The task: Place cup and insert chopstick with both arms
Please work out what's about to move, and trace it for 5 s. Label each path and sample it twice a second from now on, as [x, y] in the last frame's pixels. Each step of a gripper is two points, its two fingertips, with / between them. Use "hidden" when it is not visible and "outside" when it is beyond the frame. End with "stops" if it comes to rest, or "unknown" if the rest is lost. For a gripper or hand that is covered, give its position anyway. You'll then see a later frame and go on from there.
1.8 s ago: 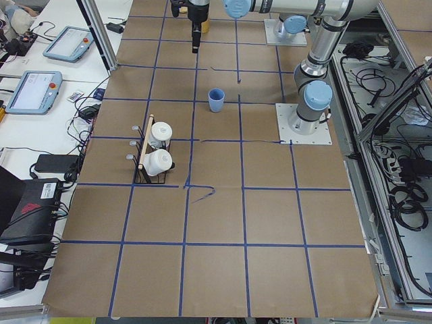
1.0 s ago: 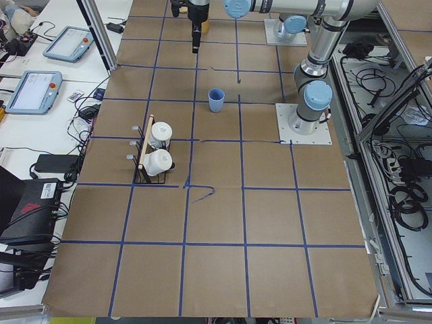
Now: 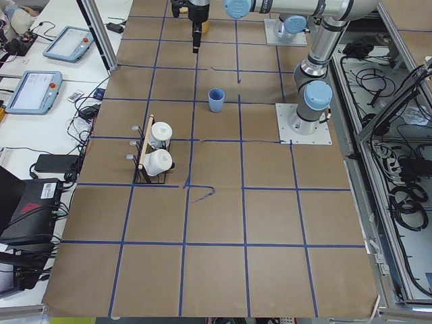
light blue cup: [216, 100] [216, 100] [216, 100] [216, 100] [216, 100] [216, 100] [216, 100] [216, 100] [211, 95] [202, 82] [191, 65]
robot's left gripper: [196, 54]/[195, 40] [195, 54]/[195, 40] [194, 54]/[194, 41] [202, 62]/[202, 49] [213, 86]/[213, 73] [217, 104]/[217, 91] [217, 108]/[215, 95] [219, 111]/[217, 99] [215, 106]/[215, 105] [204, 84]/[204, 84] [193, 67]/[193, 66]
robot's right gripper: outside outside outside outside outside outside [191, 1]/outside [190, 1]/outside [189, 0]/outside outside outside

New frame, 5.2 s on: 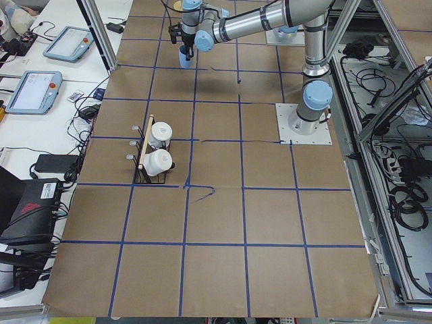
pink chopstick: hidden hidden hidden hidden hidden hidden hidden [182, 38] [180, 45] [179, 51] [179, 51]
robot's left gripper: [188, 62]/[188, 61] [188, 63]/[188, 63] [190, 64]/[189, 62] [184, 59]/[183, 50] [182, 58]/[183, 45] [189, 58]/[190, 45] [193, 56]/[194, 42] [196, 56]/[196, 42] [196, 54]/[196, 40] [195, 53]/[195, 39] [196, 50]/[196, 37]
robot's right gripper: outside outside outside outside outside [174, 4]/[175, 3] [171, 12]/[172, 11] [174, 18]/[175, 17] [174, 19]/[177, 15] [178, 4]/outside outside

